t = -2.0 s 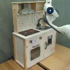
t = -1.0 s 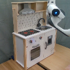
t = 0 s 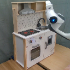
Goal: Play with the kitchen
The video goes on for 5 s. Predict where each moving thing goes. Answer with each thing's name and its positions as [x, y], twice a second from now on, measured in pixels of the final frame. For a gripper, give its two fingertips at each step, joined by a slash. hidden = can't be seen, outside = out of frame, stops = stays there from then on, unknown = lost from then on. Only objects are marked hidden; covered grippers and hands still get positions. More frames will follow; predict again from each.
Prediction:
gripper: [47, 4]/[48, 11] [45, 9]/[46, 16] [43, 14]/[45, 20] [41, 19]/[44, 23] [39, 23]/[44, 26] [38, 26]/[43, 28] [38, 28]/[43, 29] [38, 30]/[43, 30] [39, 32]/[43, 32] [39, 33]/[43, 33] [39, 37]/[42, 36]

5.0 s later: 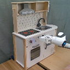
gripper: [39, 37]/[42, 36] [38, 38]/[41, 37] [36, 42]/[39, 40] [34, 43]/[37, 41] [31, 42]/[35, 41] [30, 42]/[34, 40] [29, 42]/[34, 40] [29, 42]/[32, 41] [31, 41]/[31, 41] stops

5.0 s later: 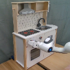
gripper: [31, 41]/[31, 41] [31, 41]/[31, 41] [31, 41]/[31, 41] [30, 41]/[30, 41] [30, 41]/[30, 41] [30, 41]/[31, 42] [29, 39]/[31, 43] [30, 39]/[33, 42] [31, 39]/[35, 42] [33, 37]/[37, 39] [35, 37]/[39, 38]

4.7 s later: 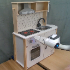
gripper: [34, 37]/[37, 39] [36, 37]/[39, 38] [37, 37]/[41, 37] [39, 38]/[43, 37] [40, 39]/[43, 37] [40, 39]/[44, 37] [38, 39]/[42, 37] [40, 38]/[40, 38] stops

